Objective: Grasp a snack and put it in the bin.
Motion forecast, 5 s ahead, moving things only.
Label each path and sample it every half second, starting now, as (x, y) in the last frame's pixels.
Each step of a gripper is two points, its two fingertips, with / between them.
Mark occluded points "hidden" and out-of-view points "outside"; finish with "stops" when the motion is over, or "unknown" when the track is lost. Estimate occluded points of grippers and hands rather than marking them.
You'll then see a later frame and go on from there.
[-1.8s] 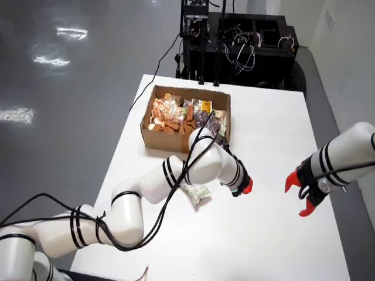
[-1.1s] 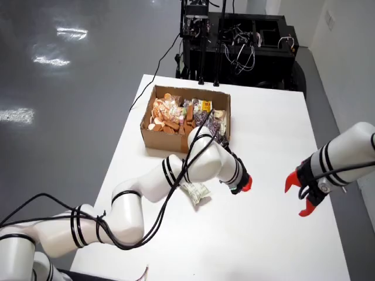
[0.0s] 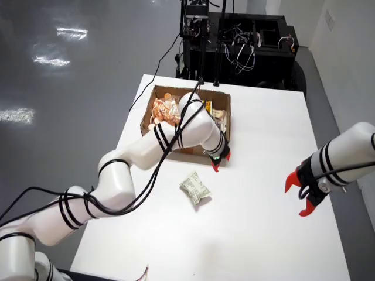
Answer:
pale green snack packet: (195, 188) (195, 188) (195, 188) (195, 188) (195, 188) (196, 188) (198, 188) (200, 187) (203, 179) (207, 156) (207, 124)
left gripper: (217, 172)/(227, 161) (197, 166)/(211, 149) (194, 176)/(207, 160) (192, 183)/(205, 167) (191, 188)/(203, 172) (191, 193)/(202, 177) (191, 196)/(202, 181) (193, 196)/(202, 183) (201, 185)/(205, 179) (205, 161)/(208, 155) (205, 128)/(207, 122)

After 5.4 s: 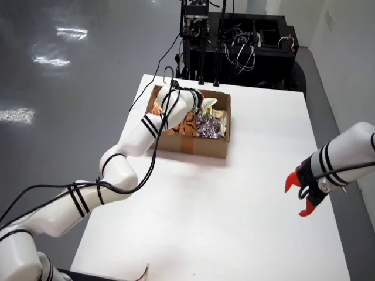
pale green snack packet: (204, 105) (197, 126) stops
left gripper: (202, 107)/(205, 100) (197, 105)/(203, 84) (202, 118)/(207, 105) (211, 144)/(217, 134) (219, 168)/(225, 161) (224, 188)/(229, 182) (232, 210)/(236, 206) (248, 218)/(253, 215) (251, 212)/(257, 209) (238, 181)/(243, 177) (242, 190)/(248, 186)

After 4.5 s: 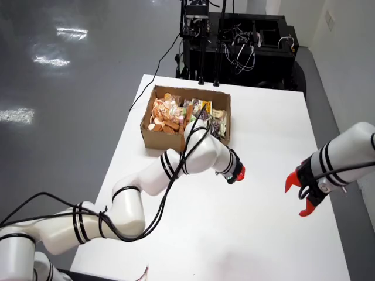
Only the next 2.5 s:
left gripper: (238, 181)/(243, 177) (242, 190)/(248, 186) (250, 209)/(256, 205) (247, 202)/(253, 198) (244, 193)/(250, 190) (242, 188)/(247, 184)

